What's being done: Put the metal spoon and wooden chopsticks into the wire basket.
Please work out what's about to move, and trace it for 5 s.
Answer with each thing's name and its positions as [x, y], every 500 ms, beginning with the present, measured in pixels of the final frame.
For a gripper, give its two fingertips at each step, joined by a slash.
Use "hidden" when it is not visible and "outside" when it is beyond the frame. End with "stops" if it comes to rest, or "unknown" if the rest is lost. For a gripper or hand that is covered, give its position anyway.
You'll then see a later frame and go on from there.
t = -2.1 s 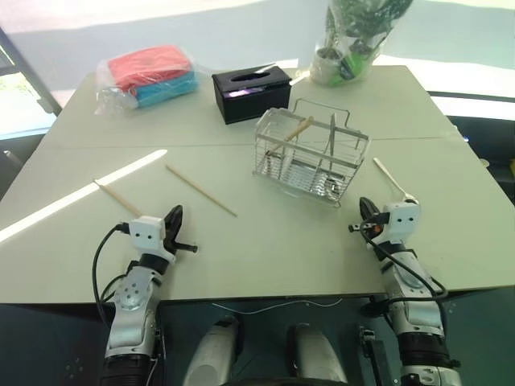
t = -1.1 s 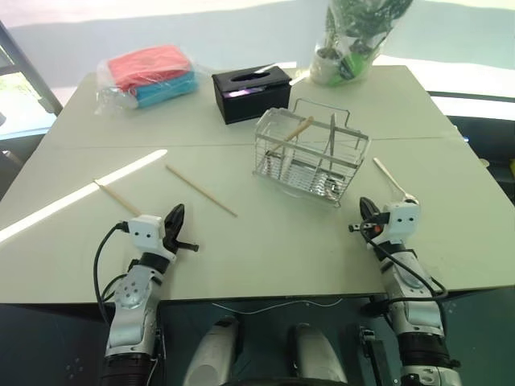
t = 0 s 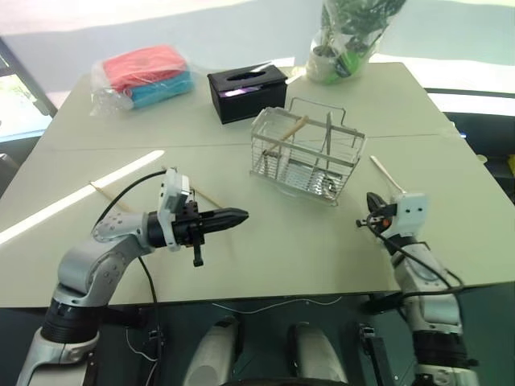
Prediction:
metal spoon: [397, 187] [397, 187] [397, 187] [397, 187] [397, 187] [404, 157] [402, 58] [365, 71] [340, 92] [322, 159] [323, 162]
left gripper: [247, 212]/[248, 216] [247, 206]/[248, 209] [248, 203]/[249, 206] [246, 202]/[247, 206] [244, 202]/[245, 205] [240, 198]/[242, 201] [233, 181]/[234, 184] [233, 174]/[234, 177] [232, 170]/[233, 174] [228, 170]/[229, 173] [225, 167]/[227, 170]
right gripper: [367, 194]/[370, 192] [379, 187]/[382, 185] [384, 186]/[387, 183] [387, 185]/[390, 182] [389, 184]/[393, 181] [400, 154]/[404, 152] [398, 50]/[404, 49] [361, 68]/[368, 68] [337, 96]/[344, 96] [322, 96]/[358, 96] [384, 57]/[393, 55]

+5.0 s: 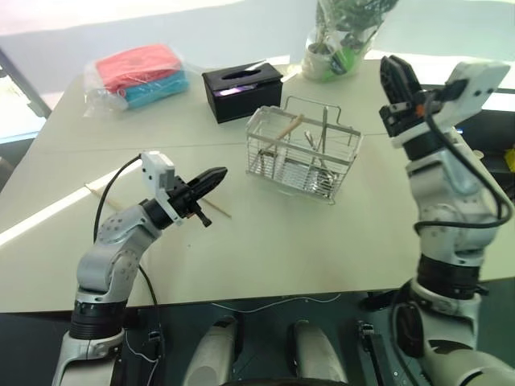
wooden chopstick: [201, 191] [201, 191] [201, 191] [201, 191] [201, 191] [201, 191] [201, 191] [196, 195] [181, 191] [159, 134] [223, 68]
left gripper: [225, 167]/[227, 170] [206, 165]/[209, 167] [197, 170]/[200, 172] [164, 180]/[196, 179] [167, 187]/[196, 179] [173, 194]/[199, 181] [177, 194]/[200, 184] [182, 194]/[194, 189] [176, 185]/[179, 184] [154, 125]/[158, 124] [221, 47]/[227, 48]
right gripper: [384, 57]/[393, 55] [323, 135]/[325, 132] [304, 176]/[306, 173] [300, 186]/[301, 183] [299, 189]/[300, 185] [299, 186]/[300, 183] [299, 180]/[300, 177] [300, 178]/[301, 175] [302, 180]/[304, 177] [314, 185]/[316, 182] [334, 168]/[336, 165]

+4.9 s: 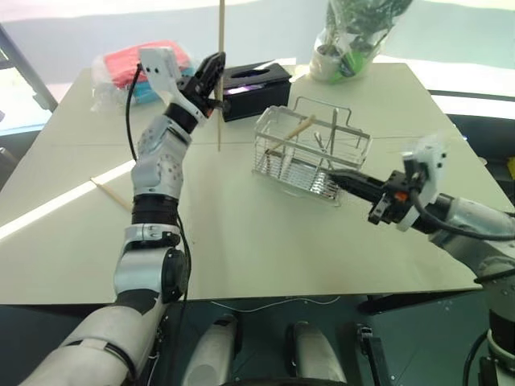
wooden chopstick: [220, 72] [242, 64] [265, 58] [272, 42] [277, 62] [279, 77] [275, 115] stops
left gripper: [220, 53]/[224, 54] [240, 40]/[246, 41] [264, 30]/[270, 32] [271, 10]/[277, 11] [277, 36]/[282, 37] [278, 54]/[289, 57] [265, 52]/[302, 60] outside [103, 166]/[134, 162] [107, 187]/[135, 179] [112, 207]/[137, 196]
right gripper: [327, 175]/[329, 171] [338, 164]/[341, 161] [344, 160]/[346, 156] [343, 159]/[346, 155] [345, 156]/[347, 153] [343, 155]/[346, 152] [343, 155]/[346, 151] [327, 168]/[330, 165] [311, 205]/[313, 202] [309, 203]/[311, 200] [307, 202]/[308, 199]

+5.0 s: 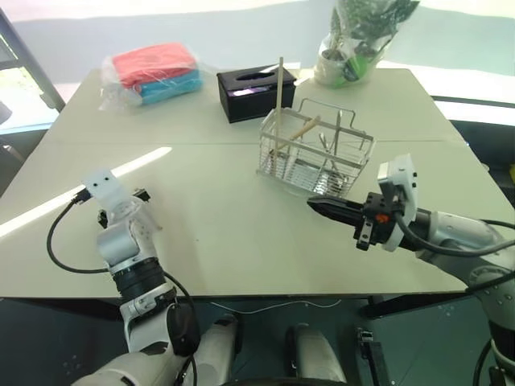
wooden chopstick: [126, 204] [126, 181] [127, 153] [217, 57] [265, 45] [292, 51] [289, 68] [285, 36] [297, 50] [299, 63] [304, 76]
left gripper: [112, 207]/[137, 196] [117, 178]/[132, 173] [122, 143]/[127, 143] [216, 44]/[221, 46] [267, 21]/[272, 23] [297, 23]/[303, 24] [291, 47]/[296, 48] [291, 0]/[296, 2] [304, 17]/[310, 19] [305, 40]/[311, 43] [304, 48]/[316, 52]
right gripper: [307, 202]/[308, 199] [308, 198]/[309, 195] [309, 194]/[311, 191] [328, 176]/[330, 173] [356, 163]/[360, 159] [365, 164]/[368, 160] [364, 164]/[367, 160] [358, 166]/[361, 162] stops

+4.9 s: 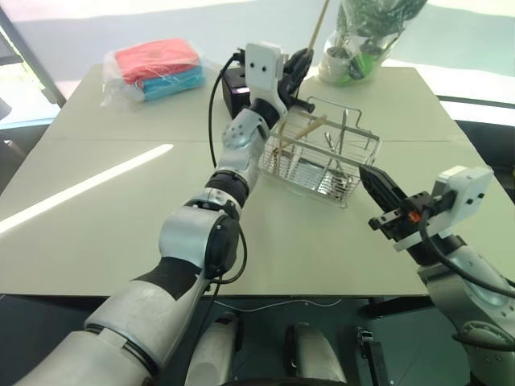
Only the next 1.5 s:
wooden chopstick: [305, 68] [299, 111] [294, 112] [289, 114]
left gripper: [308, 48]/[313, 51] [286, 48]/[328, 58] [249, 71]/[273, 77] [211, 94]/[219, 97]

